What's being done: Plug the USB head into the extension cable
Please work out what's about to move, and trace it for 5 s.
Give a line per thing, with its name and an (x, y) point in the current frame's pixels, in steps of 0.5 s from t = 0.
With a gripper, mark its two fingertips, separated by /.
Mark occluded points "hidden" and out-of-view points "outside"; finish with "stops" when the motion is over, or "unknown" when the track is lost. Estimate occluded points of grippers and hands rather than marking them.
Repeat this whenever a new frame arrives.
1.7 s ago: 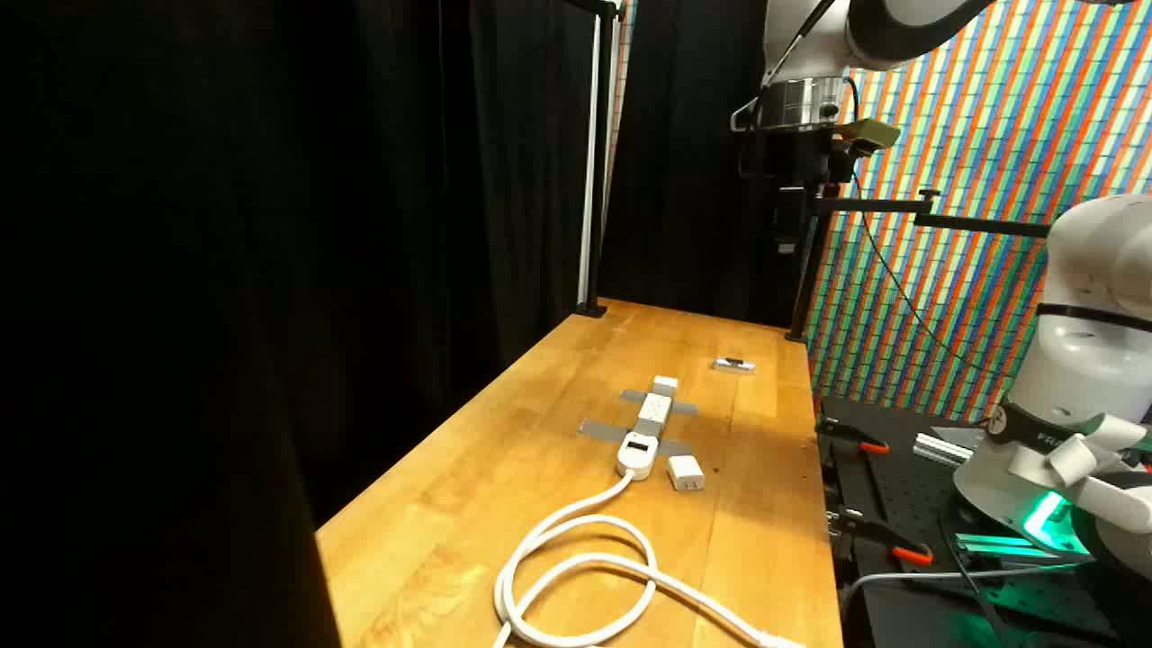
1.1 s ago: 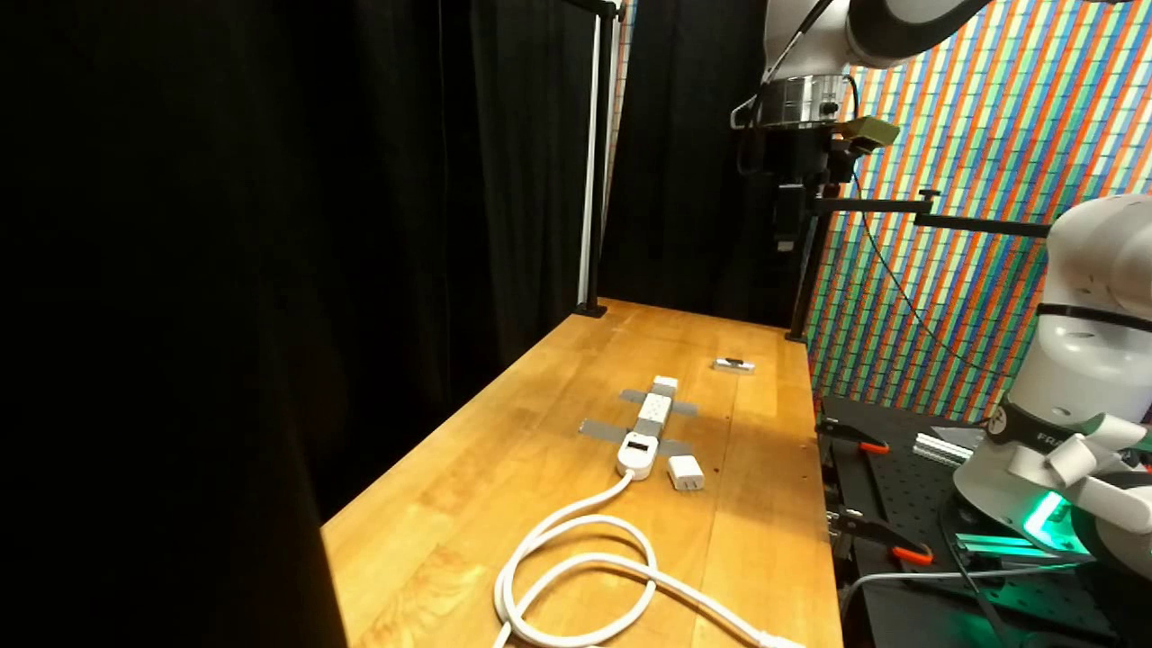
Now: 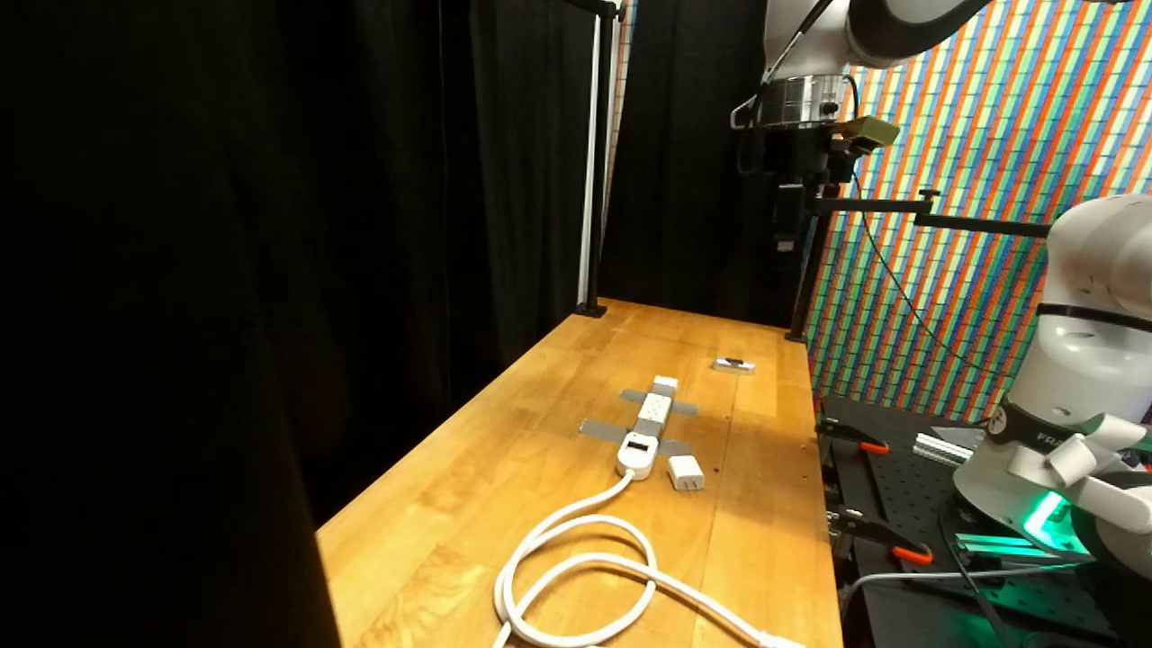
gripper: (783, 252)/(783, 267) (766, 268)/(753, 284) (723, 341)/(706, 357) (724, 419)/(698, 439) (718, 445)/(682, 468) (708, 454)/(667, 478) (713, 450)/(670, 473) (695, 446)/(666, 477) (672, 452)/(661, 474) (673, 451)/(664, 484) (666, 466)/(665, 481)

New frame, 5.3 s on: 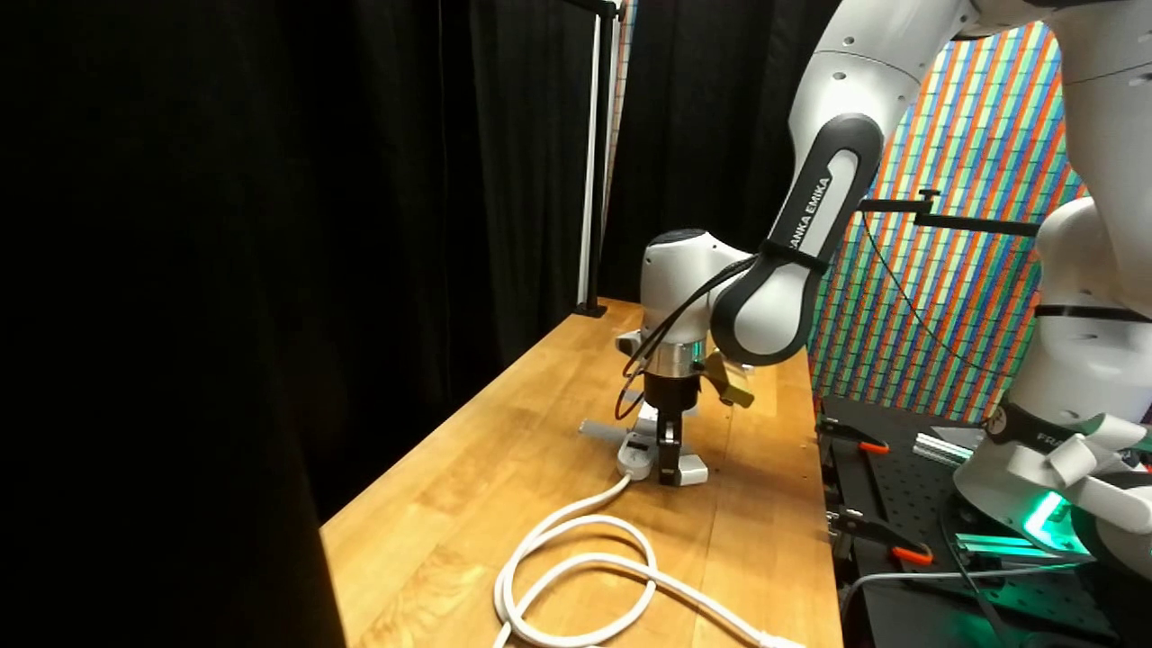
white USB charger: (689, 470) (691, 472) (687, 473) (691, 471) (693, 454) (697, 414) (702, 367) (718, 345) (712, 334) (695, 332) (670, 335)
gripper: (666, 466)/(667, 482) (665, 467)/(680, 501) (672, 467)/(699, 498) (674, 470)/(688, 486) (675, 458)/(687, 473) (671, 398)/(674, 409) (685, 353)/(680, 363) (713, 339)/(702, 347) (711, 328)/(694, 332) (700, 332)/(680, 334) (677, 329)/(657, 331)

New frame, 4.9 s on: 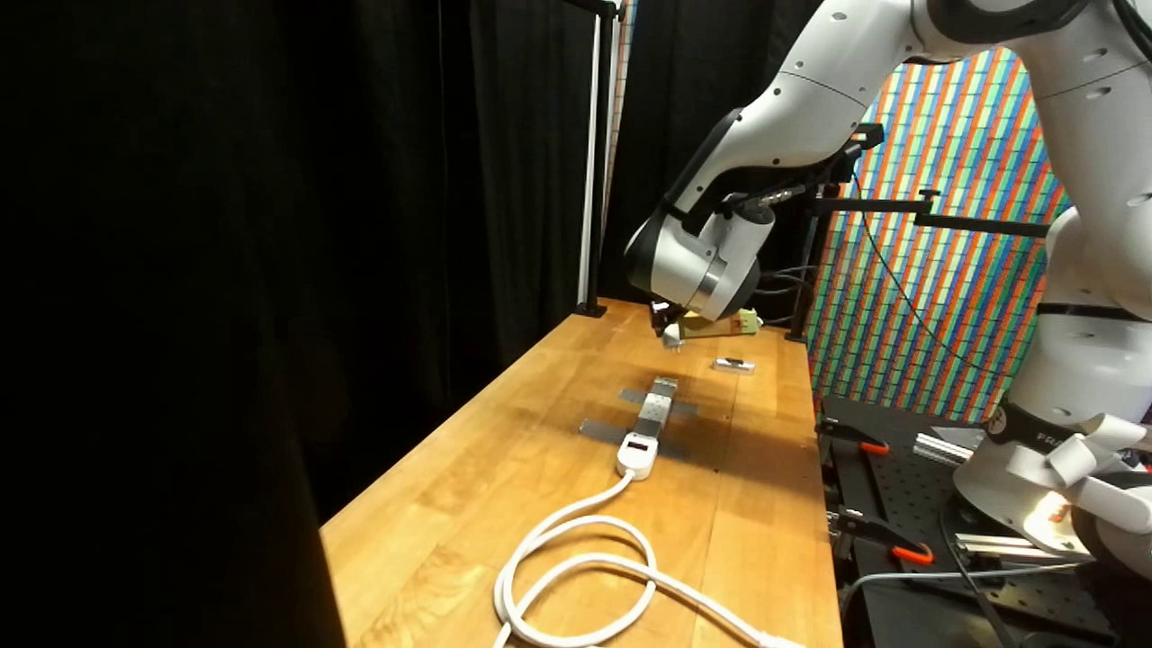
gripper: (677, 332)/(658, 334) (675, 332)/(655, 333) (687, 333)/(666, 334) (685, 337)/(664, 334) (680, 351)/(660, 347) (674, 362)/(654, 358) (671, 366)/(650, 361) stops

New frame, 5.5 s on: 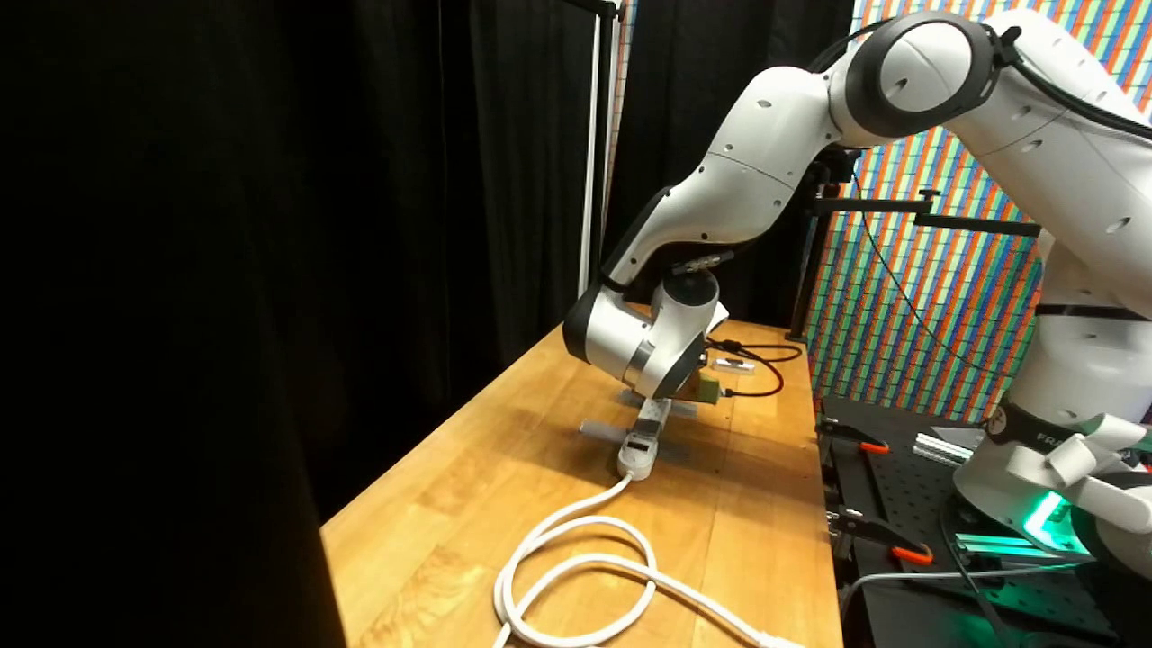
white USB charger: hidden hidden (670, 371) (675, 369) (678, 375) (675, 384) (666, 386) (655, 386) stops

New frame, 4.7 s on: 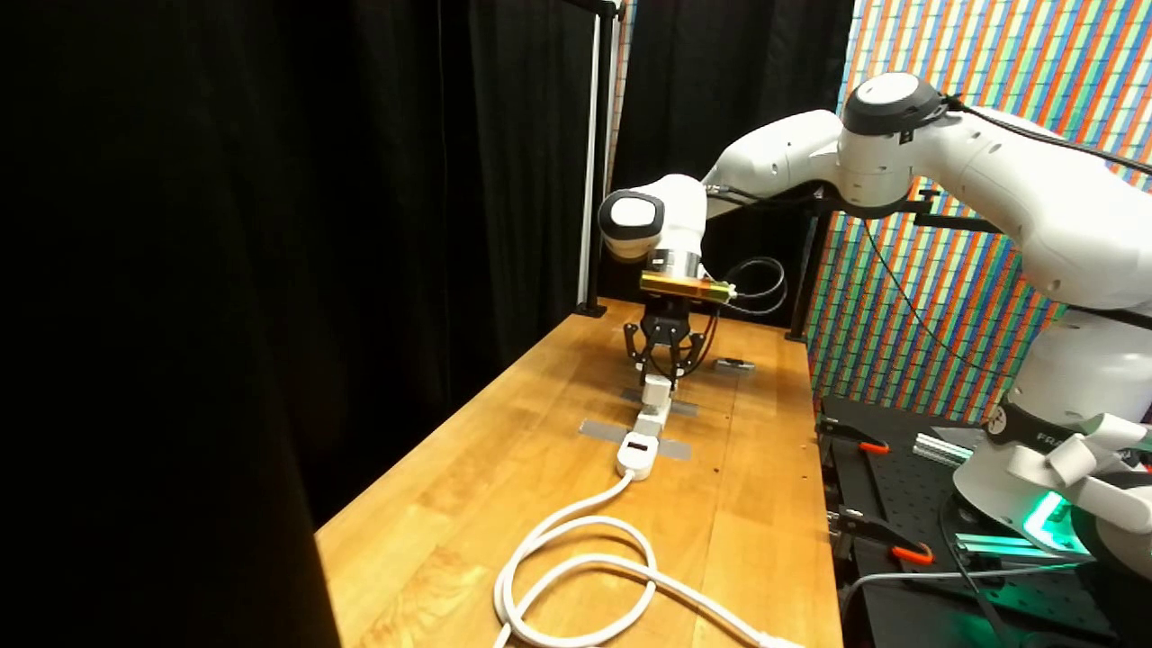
gripper: (670, 390)/(644, 387) (672, 396)/(646, 392) (671, 396)/(645, 392) (669, 396)/(644, 392) (669, 396)/(643, 392) (683, 407)/(638, 401) (683, 390)/(633, 383) (671, 365)/(635, 363) (663, 381)/(658, 381) (660, 382)/(657, 382) (650, 375)/(647, 375)

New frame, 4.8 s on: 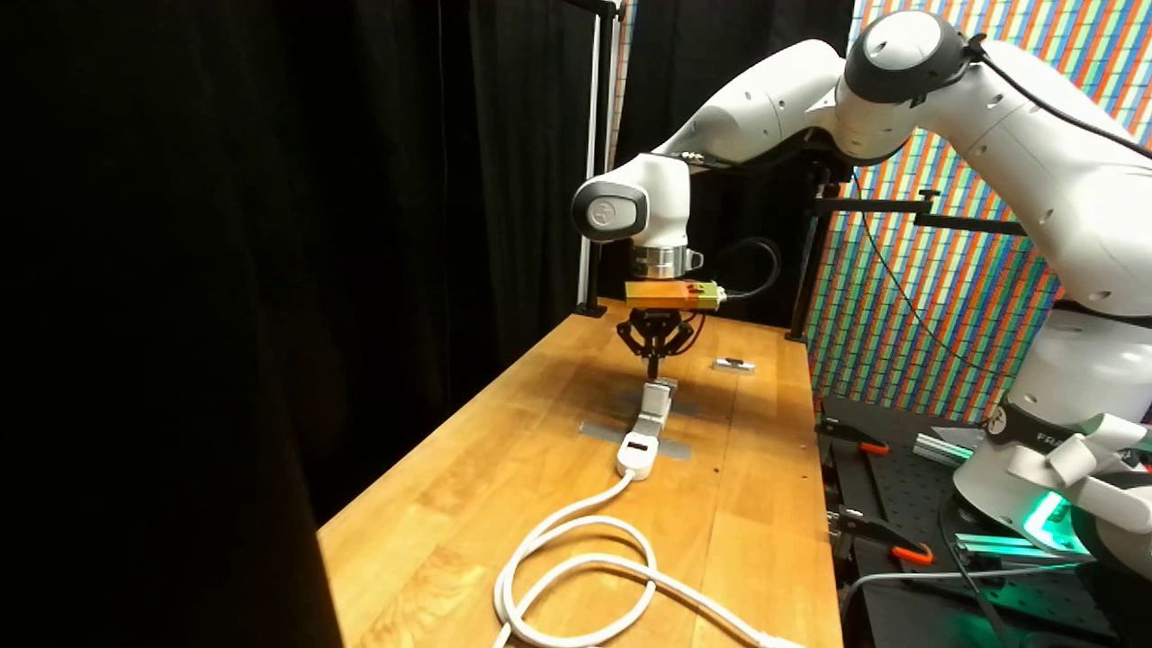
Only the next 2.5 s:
gripper: (654, 376)/(651, 376) (650, 377)/(647, 377) (655, 387)/(652, 387) (654, 389)/(651, 389) (653, 390)/(650, 390) (683, 388)/(655, 389)

